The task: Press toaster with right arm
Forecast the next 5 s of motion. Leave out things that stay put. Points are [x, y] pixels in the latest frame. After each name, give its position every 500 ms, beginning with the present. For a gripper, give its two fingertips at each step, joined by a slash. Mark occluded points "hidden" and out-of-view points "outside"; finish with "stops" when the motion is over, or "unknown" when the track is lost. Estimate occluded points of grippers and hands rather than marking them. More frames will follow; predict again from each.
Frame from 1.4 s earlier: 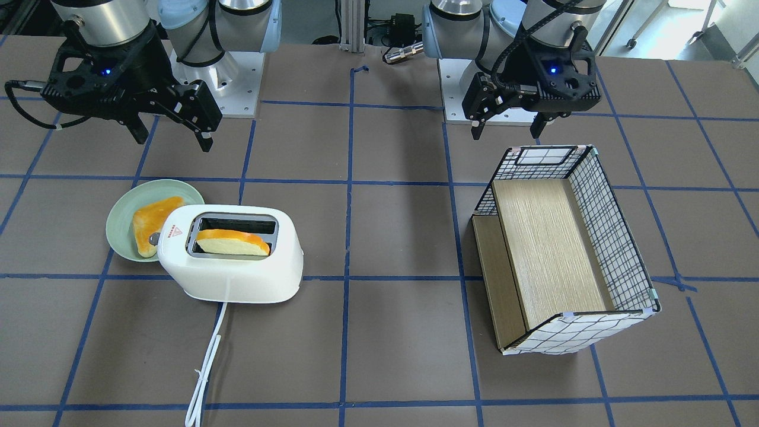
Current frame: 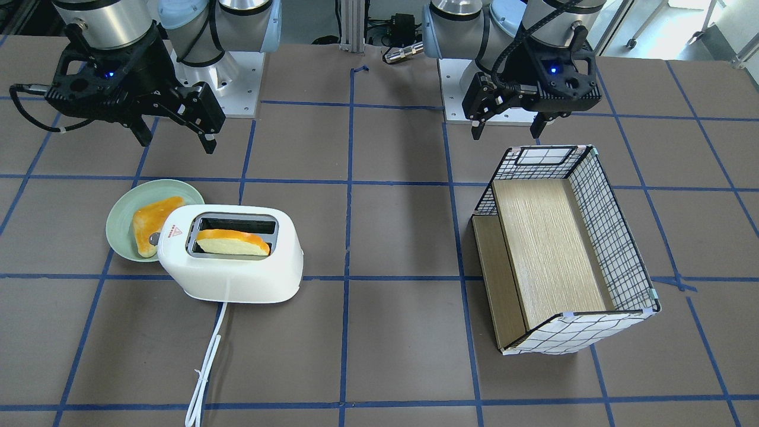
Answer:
robot's right gripper: [210, 150]/[151, 143] [196, 156]/[138, 148] [138, 172]/[84, 163] [123, 197]/[115, 196] [139, 226]/[139, 226] [152, 240]/[152, 240] [156, 242]/[156, 242] [159, 245]/[159, 245] [160, 250]/[160, 250] [162, 253]/[162, 253] [164, 255]/[163, 255]

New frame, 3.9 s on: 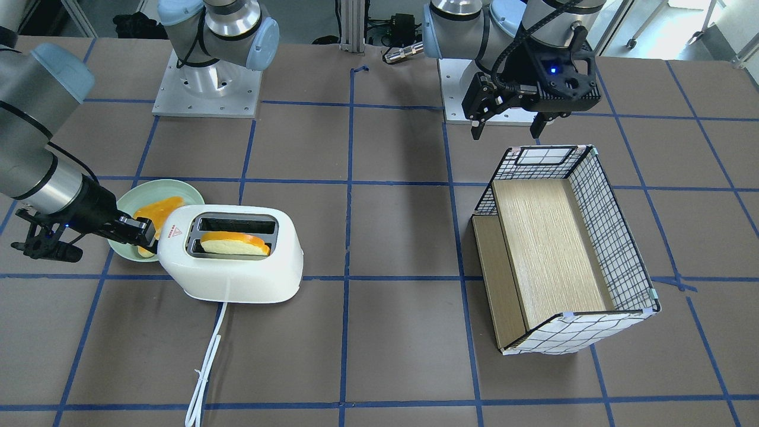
robot's right gripper: [160, 249]/[160, 249] [162, 253]/[161, 253] [163, 254]/[163, 254] [163, 258]/[163, 258] [152, 252]/[151, 252] [122, 238]/[118, 237] [111, 211]/[72, 203] [120, 177]/[67, 167] [172, 166]/[114, 160] [193, 163]/[135, 157] [193, 161]/[135, 156]

